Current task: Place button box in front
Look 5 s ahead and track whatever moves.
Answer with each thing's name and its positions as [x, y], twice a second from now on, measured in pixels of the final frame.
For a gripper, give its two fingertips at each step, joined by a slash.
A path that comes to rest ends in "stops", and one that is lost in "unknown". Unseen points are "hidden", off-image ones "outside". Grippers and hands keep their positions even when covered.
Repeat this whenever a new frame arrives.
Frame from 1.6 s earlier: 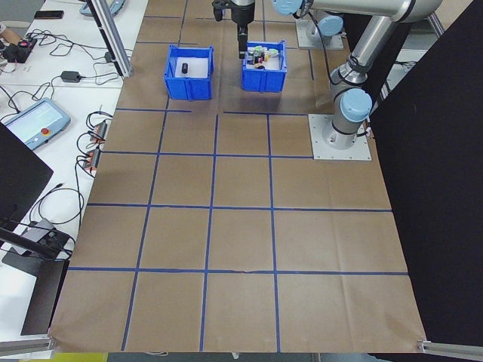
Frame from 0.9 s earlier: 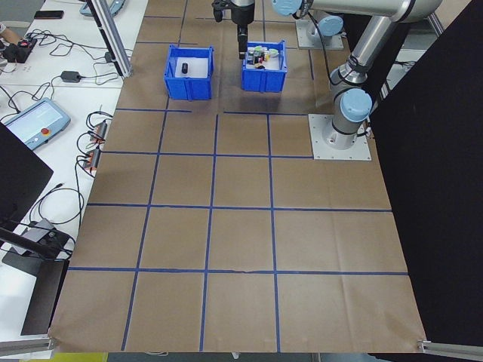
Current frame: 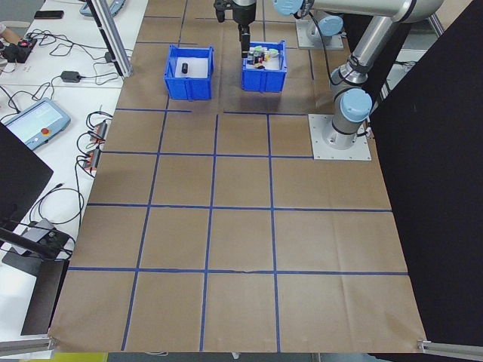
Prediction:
blue bin of colored buttons: [264, 67] [264, 67] [264, 67] [264, 67] [264, 67] [264, 67] [264, 67] [264, 67] [265, 67] [259, 67] [249, 65]
blue bin with black part: [189, 72] [189, 72] [189, 72] [189, 72] [189, 72] [189, 72] [189, 72] [189, 72] [190, 72] [188, 65] [182, 51]
right gripper: [245, 58]/[243, 48] [269, 57]/[257, 49] [293, 55]/[270, 51] [296, 56]/[273, 53] [297, 57]/[275, 55] [298, 57]/[276, 56] [296, 59]/[276, 58] [294, 62]/[275, 60] [288, 61]/[279, 60] [280, 61]/[276, 60] [271, 60]/[266, 59]
left gripper: outside outside outside [198, 3]/[217, 8] [198, 16]/[217, 21] [198, 43]/[219, 47] [200, 58]/[220, 61] [203, 70]/[223, 72] [207, 67]/[216, 67] [206, 57]/[210, 57] [200, 41]/[204, 41]

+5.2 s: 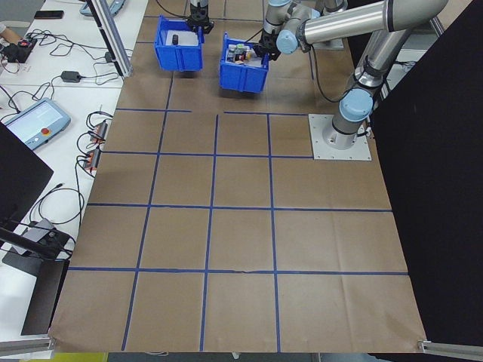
blue bin of colored buttons: [244, 65] [212, 67] [180, 70] [178, 66] [177, 62] [176, 58] [177, 63] stops
blue bin with black part: [179, 44] [180, 25] [180, 5] [193, 3] [206, 2] [219, 1] [230, 0] [239, 4] [247, 16] [253, 28] [253, 40]
right gripper: [266, 60]/[262, 59] [235, 62]/[231, 61] [204, 65]/[200, 64] [201, 60]/[197, 60] [199, 56]/[195, 55] [198, 51]/[193, 51] [202, 54]/[188, 52] [205, 57]/[187, 52] [208, 58]/[194, 47] [213, 57]/[203, 44] [227, 52]/[222, 40]
left gripper: [197, 34]/[202, 34] outside outside outside outside outside outside outside outside [272, 16]/[276, 16] [272, 28]/[276, 29]

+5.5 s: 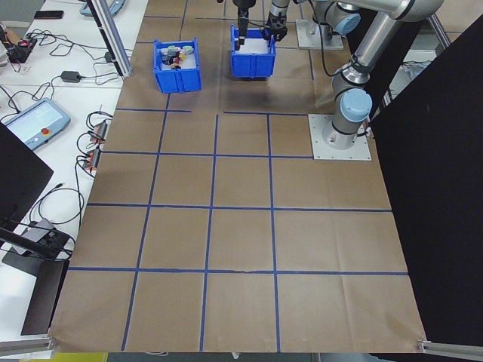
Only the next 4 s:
blue bin with black part: [253, 53] [252, 56] [252, 60] stops
left gripper: [272, 41]/[276, 42] [268, 44]/[278, 46] [265, 47]/[279, 49] [262, 50]/[280, 53] outside outside outside outside outside

